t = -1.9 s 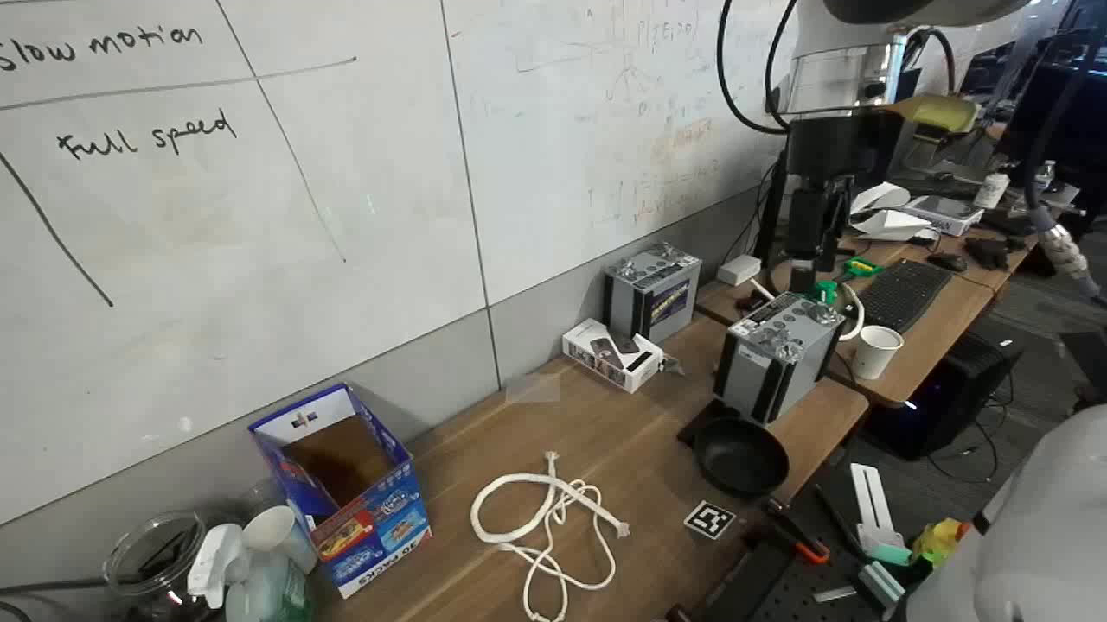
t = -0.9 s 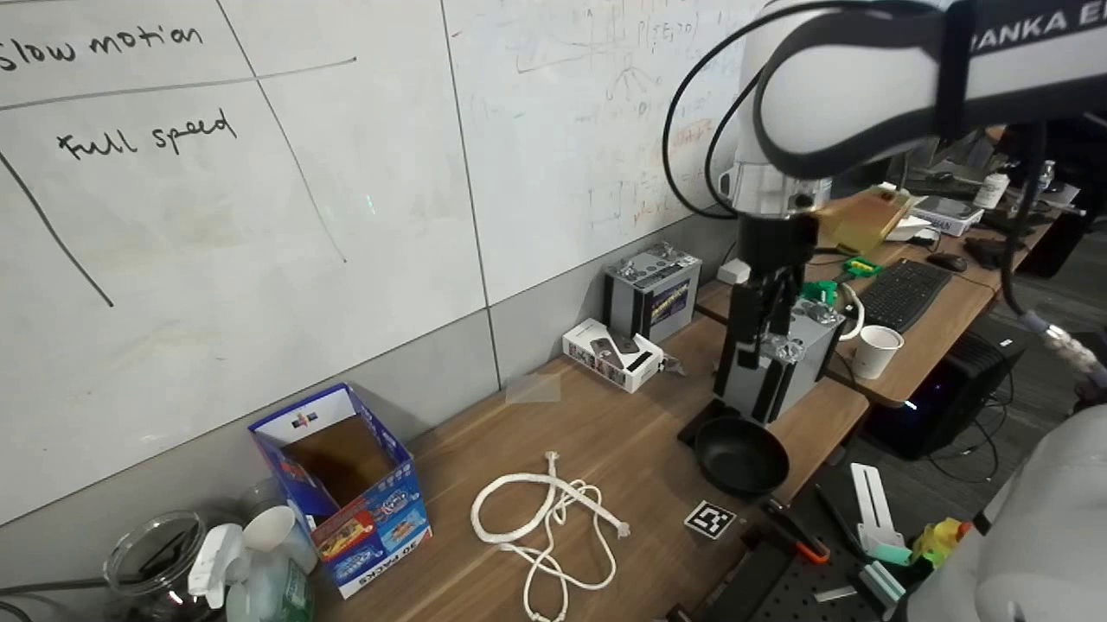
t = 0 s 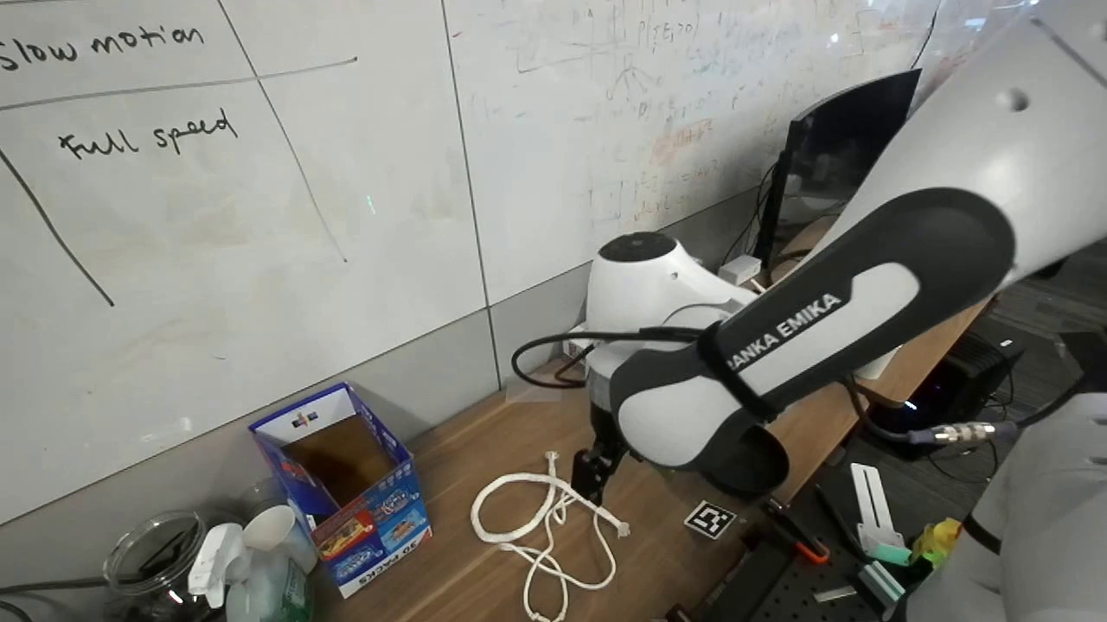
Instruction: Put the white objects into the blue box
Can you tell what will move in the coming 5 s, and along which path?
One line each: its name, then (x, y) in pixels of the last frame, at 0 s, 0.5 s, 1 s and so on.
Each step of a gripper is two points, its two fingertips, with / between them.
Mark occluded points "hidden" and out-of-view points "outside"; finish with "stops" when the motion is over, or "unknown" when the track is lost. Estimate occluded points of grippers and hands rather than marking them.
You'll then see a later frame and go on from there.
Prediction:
gripper: (635, 455)/(597, 496) (611, 516)/(571, 558) (595, 535)/(555, 573) (575, 553)/(535, 588) (562, 545)/(520, 576) (562, 548)/(521, 579) (567, 553)/(526, 584) (567, 552)/(526, 582) (568, 552)/(528, 582) (554, 561)/(537, 573) (544, 567)/(542, 568)

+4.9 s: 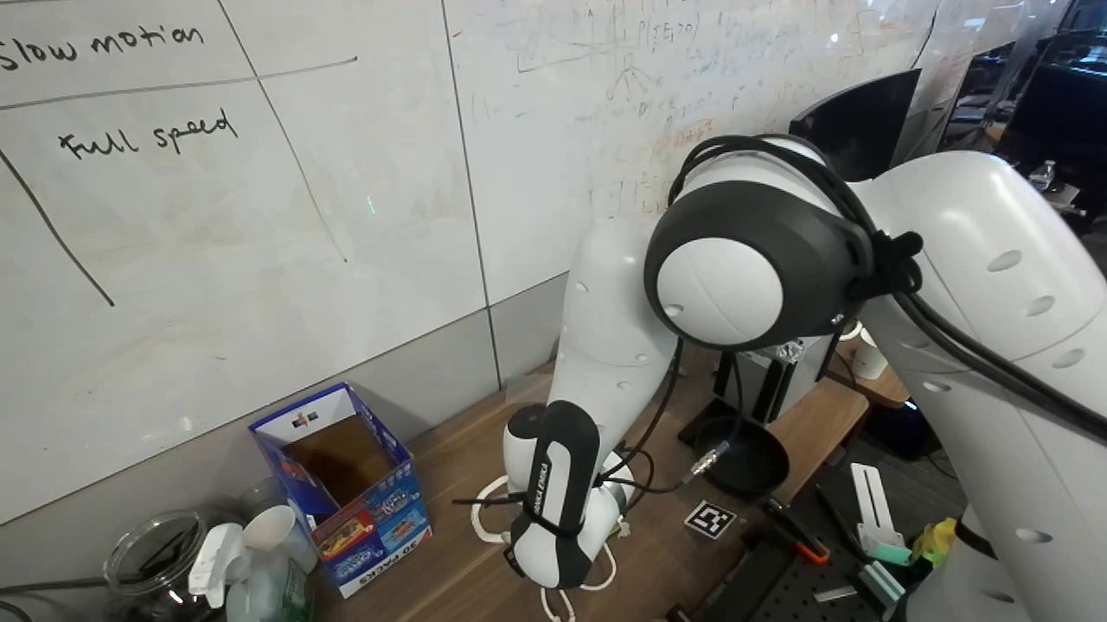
thin white cord: (564, 553) (536, 543) (510, 495) (460, 462) (388, 443) (357, 392) (326, 339) (299, 333) (283, 368) (284, 406) (292, 427)
gripper: (545, 566)/(543, 567) (512, 556)/(510, 557) (496, 456)/(494, 456) (439, 419)/(436, 419) (360, 388)/(357, 388) (312, 314)/(309, 313) (286, 261)/(282, 260) (267, 262)/(263, 261) (235, 290)/(230, 288) (243, 330)/(239, 329) (255, 368)/(251, 367)

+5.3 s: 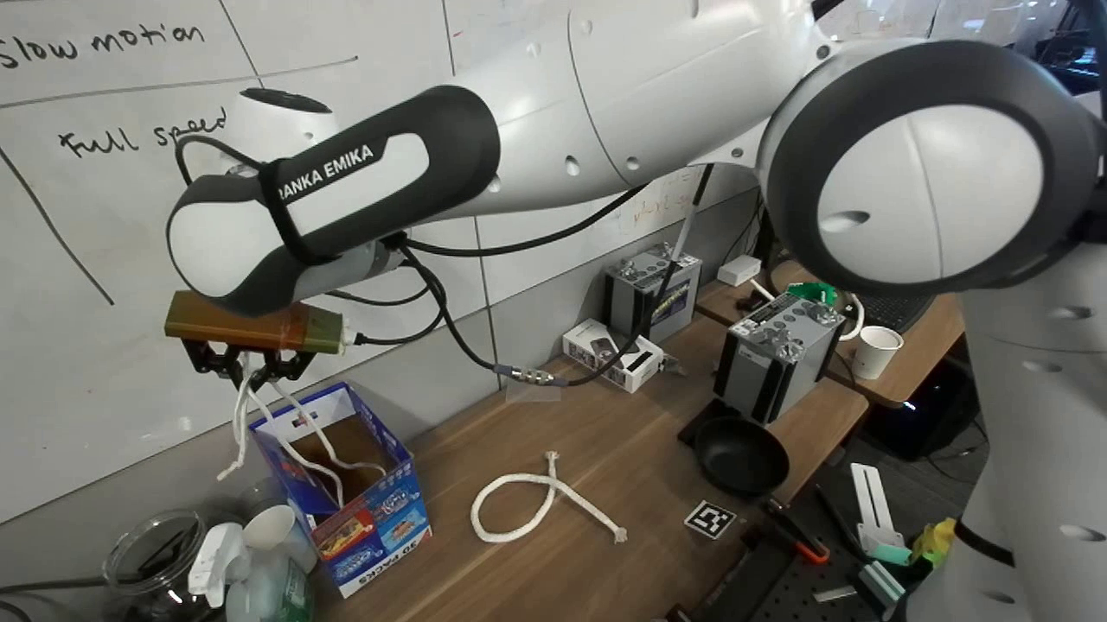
thin white cord: (294, 435) (296, 450) (310, 453) (324, 455) (336, 467) (346, 496) stops
gripper: (251, 389)/(247, 389) (262, 411)/(258, 411) (288, 419)/(284, 420) (311, 417)/(308, 418) (338, 412)/(314, 418) (396, 389)/(343, 410) (457, 337)/(411, 366) (524, 361)/(485, 389) (556, 410)/(518, 434) (566, 445)/(529, 469) (576, 466)/(541, 490)

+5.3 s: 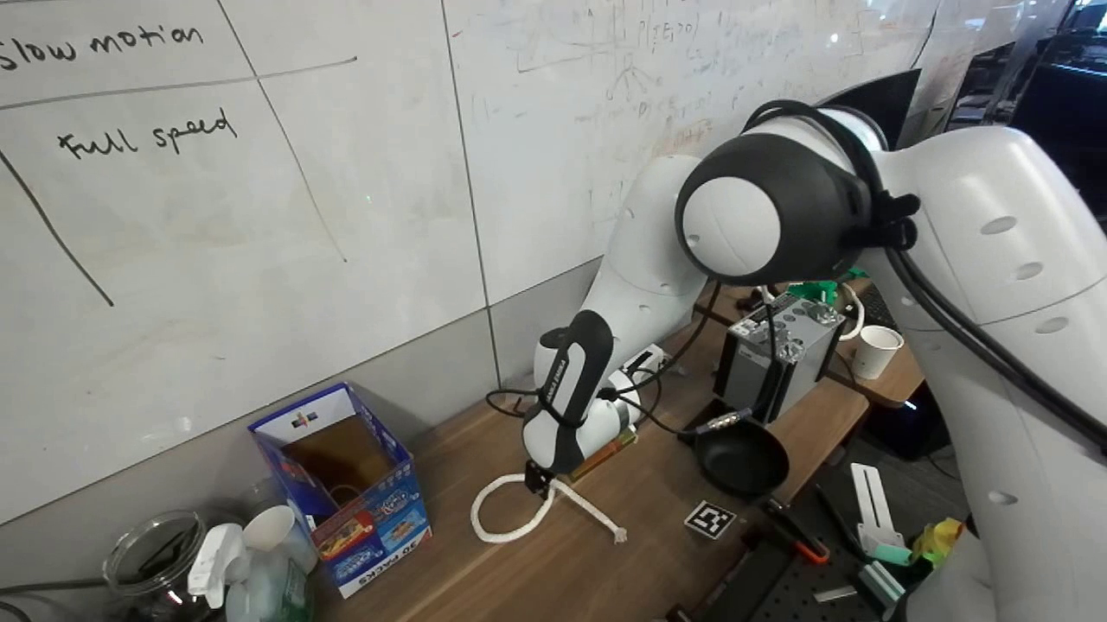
thick white rope: (541, 503) (541, 503) (541, 503) (542, 502) (547, 496) (527, 505) (500, 479) (469, 443) (439, 413) (409, 382) (392, 398)
gripper: (579, 471)/(545, 495) (573, 472)/(539, 496) (571, 468)/(538, 492) (566, 472)/(542, 489) (557, 477)/(553, 480) (546, 488)/(543, 489) (502, 457)/(499, 458) (454, 412)/(450, 412) (416, 367)/(411, 368) (395, 352)/(390, 353) (379, 405)/(374, 406)

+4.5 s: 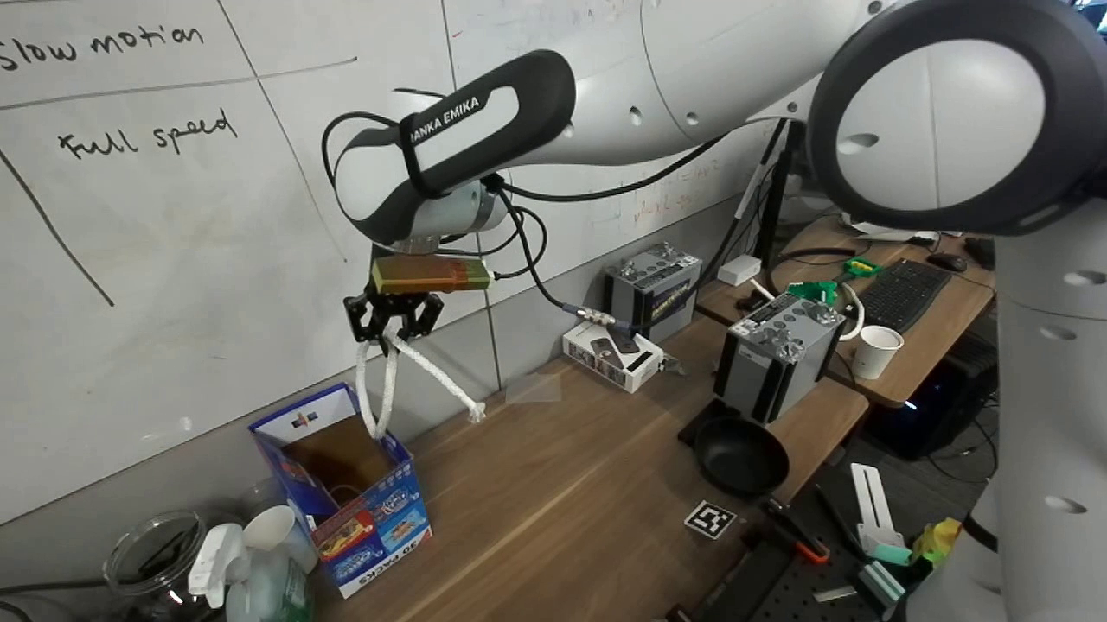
thick white rope: (406, 380) (391, 399) (375, 418) (363, 437) (357, 456) (348, 475) (332, 486) stops
gripper: (394, 354)/(389, 355) (378, 408)/(373, 409) (361, 419)/(356, 421) (348, 394)/(343, 395) (333, 404)/(328, 405) (342, 421)/(318, 427) (380, 405)/(324, 422) (458, 342)/(413, 371) (547, 293)/(508, 321) (618, 267)/(578, 294) (730, 299)/(691, 329)

